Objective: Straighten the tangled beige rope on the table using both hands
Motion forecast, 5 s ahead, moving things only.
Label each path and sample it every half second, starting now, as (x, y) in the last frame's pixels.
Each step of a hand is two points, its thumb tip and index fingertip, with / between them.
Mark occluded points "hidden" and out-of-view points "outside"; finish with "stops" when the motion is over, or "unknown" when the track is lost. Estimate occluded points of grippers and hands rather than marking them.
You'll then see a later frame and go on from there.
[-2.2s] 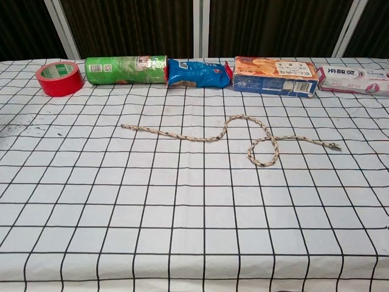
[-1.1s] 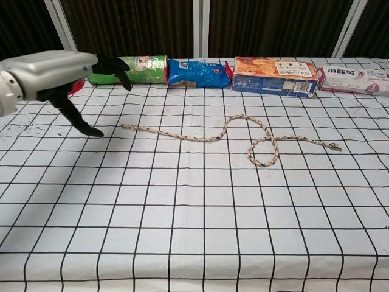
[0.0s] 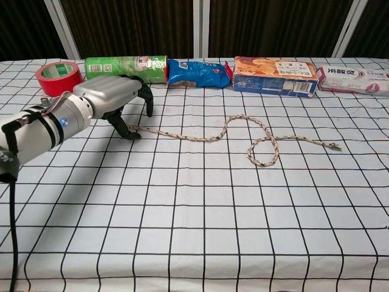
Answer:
beige braided rope: (237, 137) (237, 137) (237, 137) (237, 137) (236, 136) (231, 135) (225, 134) (222, 134) stops
left robot hand: (140, 136)/(150, 116) (143, 133)/(148, 120) (144, 133)/(145, 125) (144, 132)/(142, 126) (141, 129)/(138, 125) (131, 124)/(128, 120) (113, 121)/(109, 117) (106, 124)/(102, 120) (103, 128)/(98, 124) stops
right robot hand: outside outside outside outside outside outside outside outside (320, 139)/(315, 94) (319, 145)/(313, 114) (317, 146)/(312, 128)

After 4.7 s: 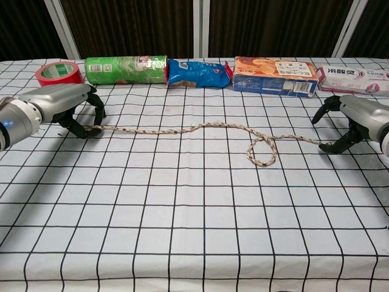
beige braided rope: (221, 135) (221, 135) (221, 135) (221, 135) (221, 135) (220, 135) (220, 135) (220, 135) (218, 136) (212, 136) (207, 138)
left robot hand: (100, 130)/(97, 126) (101, 130)/(97, 127) (101, 131)/(97, 127) (101, 132)/(97, 128) (101, 133)/(97, 128) (100, 133)/(95, 128) (99, 133)/(94, 128) (93, 131)/(88, 126) (80, 126)/(75, 122) (60, 126)/(56, 122) (44, 125)/(40, 121)
right robot hand: (320, 146)/(313, 123) (315, 145)/(312, 132) (312, 146)/(310, 135) (310, 146)/(309, 138) (310, 146)/(310, 139) (310, 145)/(309, 139) (309, 142)/(310, 137) (326, 134)/(327, 129) (348, 131)/(348, 126) (360, 128)/(360, 123) (369, 128)/(369, 124)

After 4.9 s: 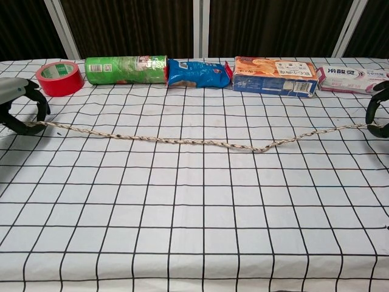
left robot hand: (45, 125)/(41, 121) (40, 124)/(35, 119) (40, 127)/(35, 122) (40, 130)/(35, 126) (39, 136)/(40, 128) (35, 139)/(44, 119) (31, 125)/(42, 99) (31, 104)/(42, 73) (32, 103)/(42, 68) (15, 94)/(21, 58) outside
right robot hand: (368, 127)/(369, 123) (372, 134)/(372, 129) (369, 137)/(369, 132) (367, 137)/(367, 132) (368, 137)/(368, 132) (369, 136)/(369, 131) (369, 136)/(369, 131) (372, 141)/(372, 137) (375, 151)/(369, 133) outside outside

